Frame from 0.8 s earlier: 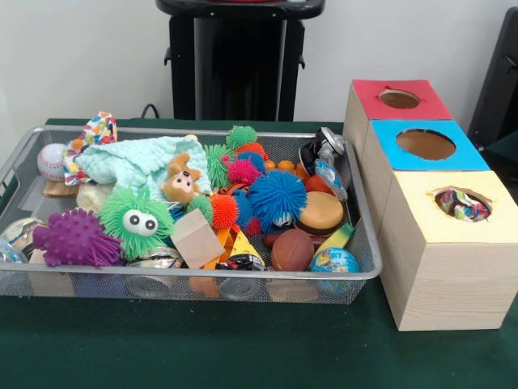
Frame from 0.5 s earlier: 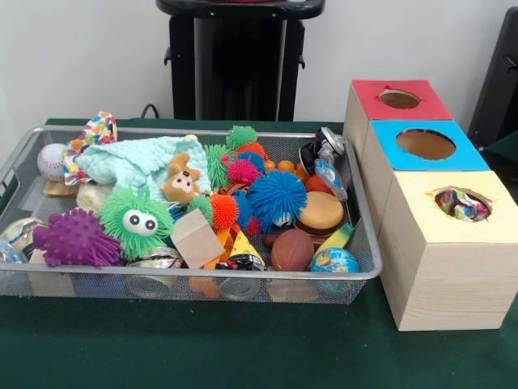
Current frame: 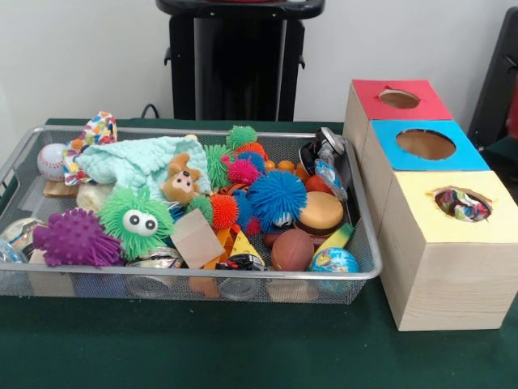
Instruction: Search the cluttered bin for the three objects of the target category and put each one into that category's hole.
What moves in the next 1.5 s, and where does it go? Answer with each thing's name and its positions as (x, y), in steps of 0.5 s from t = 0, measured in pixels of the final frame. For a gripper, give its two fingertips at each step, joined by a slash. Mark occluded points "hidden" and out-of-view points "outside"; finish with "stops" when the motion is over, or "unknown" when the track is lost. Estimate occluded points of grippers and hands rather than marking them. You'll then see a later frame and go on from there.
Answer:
gripper: outside (434, 261)/(434, 261) (422, 244)/(422, 244) (411, 266)/(411, 266)

